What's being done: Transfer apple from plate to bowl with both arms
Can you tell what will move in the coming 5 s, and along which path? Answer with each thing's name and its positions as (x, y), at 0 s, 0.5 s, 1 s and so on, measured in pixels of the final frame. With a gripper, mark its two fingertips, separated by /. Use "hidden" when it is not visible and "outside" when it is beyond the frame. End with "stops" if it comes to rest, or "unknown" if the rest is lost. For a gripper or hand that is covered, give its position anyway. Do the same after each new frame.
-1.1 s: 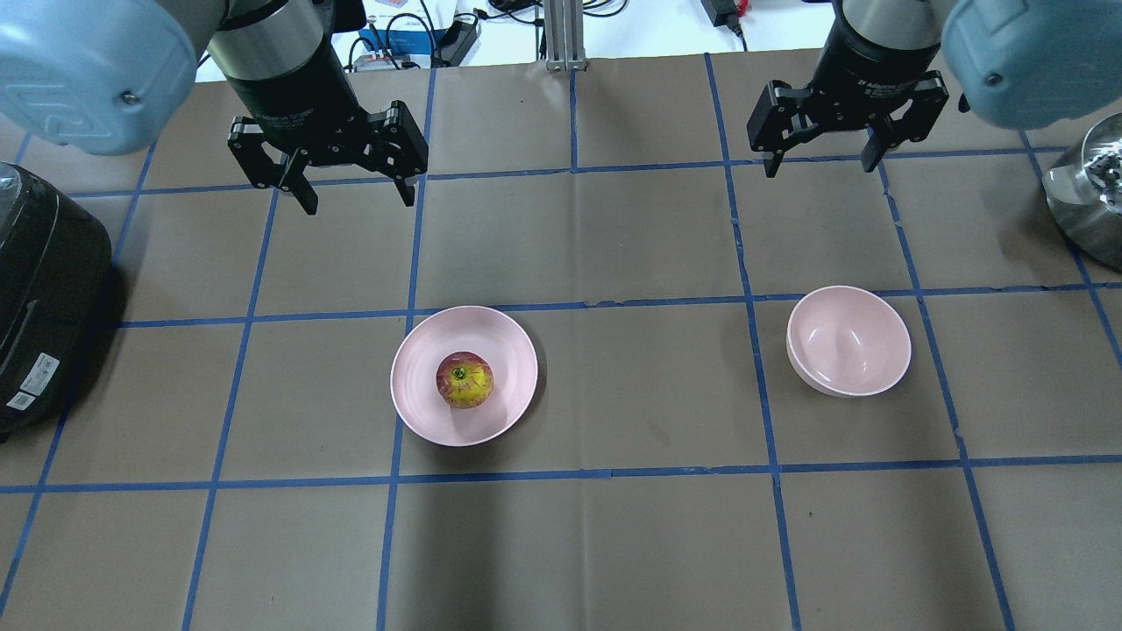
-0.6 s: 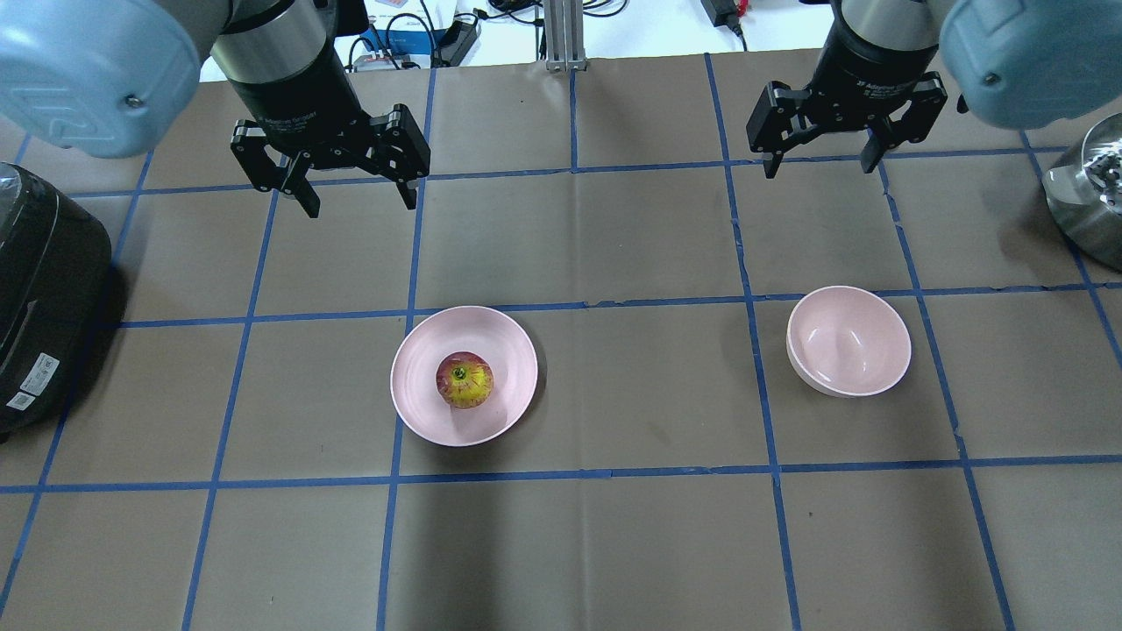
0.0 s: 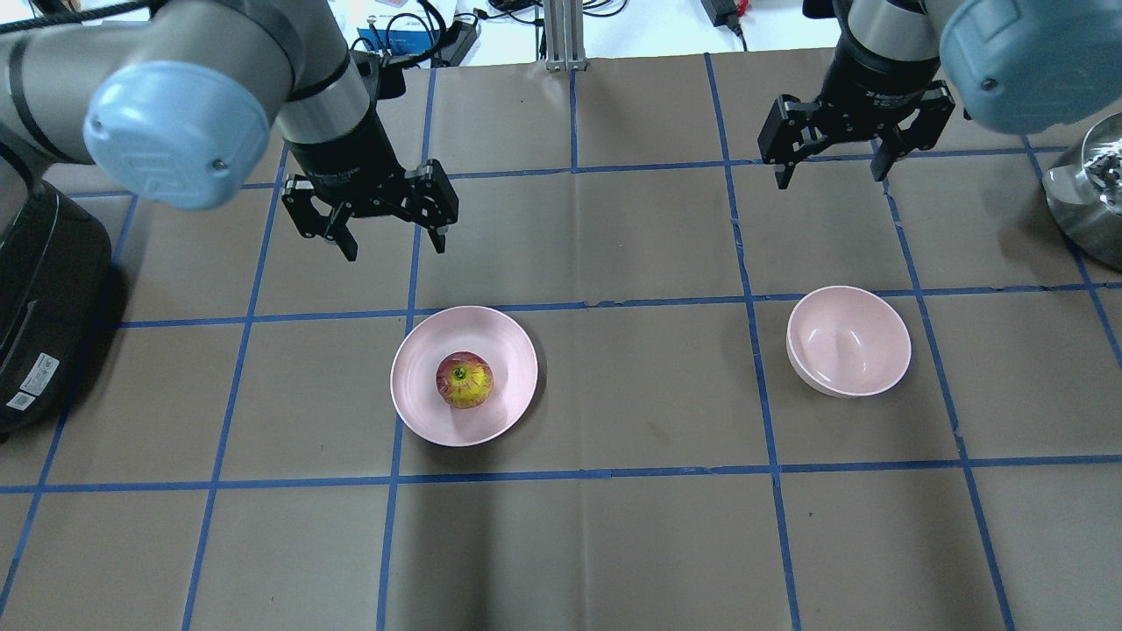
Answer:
red-yellow apple: (465, 379) (465, 379) (465, 379) (465, 379) (461, 355) (452, 317) (435, 279) (461, 288) (545, 302) (636, 312) (671, 332)
pink bowl: (848, 342) (848, 342) (848, 342) (848, 342) (828, 322) (780, 300) (683, 311) (677, 330) stops
robot's left gripper: (357, 255)/(438, 248) (397, 343)/(466, 337) (421, 385)/(485, 380) (433, 386)/(493, 382) (441, 374)/(487, 372) (432, 315)/(485, 314) (410, 278)/(469, 279) (423, 289)/(483, 290) (516, 307)/(572, 296) (613, 321)/(662, 302) (651, 339)/(696, 319)
robot's right gripper: (787, 181)/(874, 175) (870, 244)/(951, 239) (877, 307)/(949, 305) (872, 336)/(924, 334) (884, 334)/(888, 334) (834, 298)/(838, 298) (735, 315)/(739, 315) (727, 335)/(735, 336) (729, 258)/(791, 265) (817, 156)/(903, 164) (858, 169)/(949, 172)

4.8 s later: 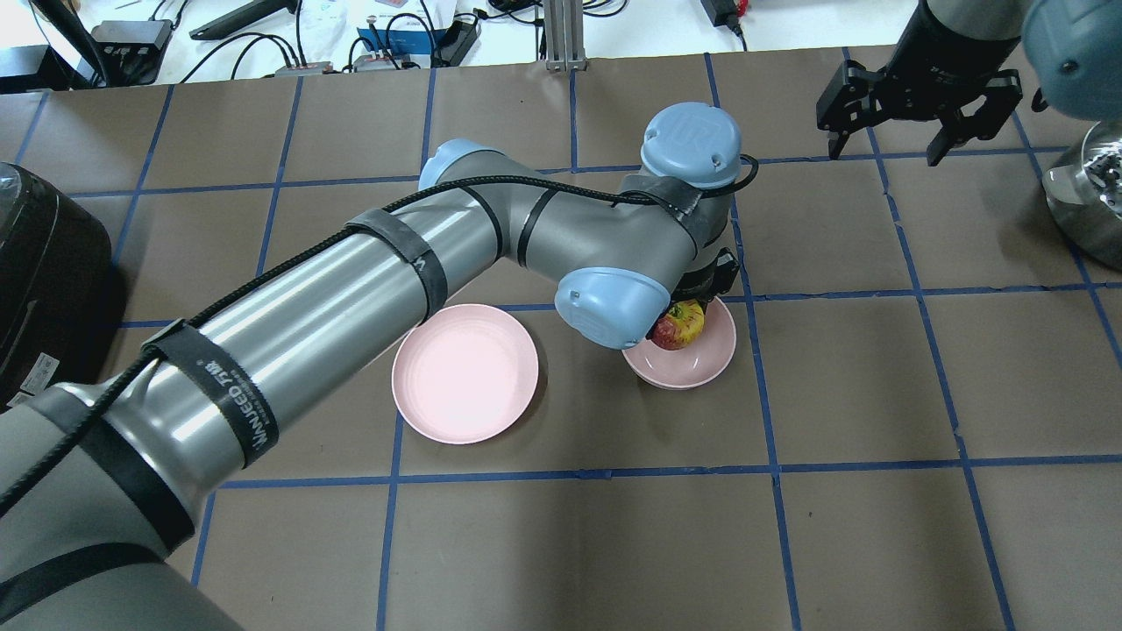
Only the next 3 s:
red-yellow apple: (677, 323) (663, 344) stops
robot's left gripper: (647, 332)/(693, 312) (649, 340)/(701, 319) (603, 313)/(673, 293) (440, 246)/(525, 237) (312, 222)/(401, 222) (291, 221)/(380, 224) (293, 221)/(382, 224)
robot's right gripper: (838, 152)/(928, 160) (873, 180)/(965, 180) (874, 184)/(967, 183) (826, 173)/(914, 179) (789, 173)/(876, 179) (786, 155)/(876, 160) (787, 151)/(876, 156)

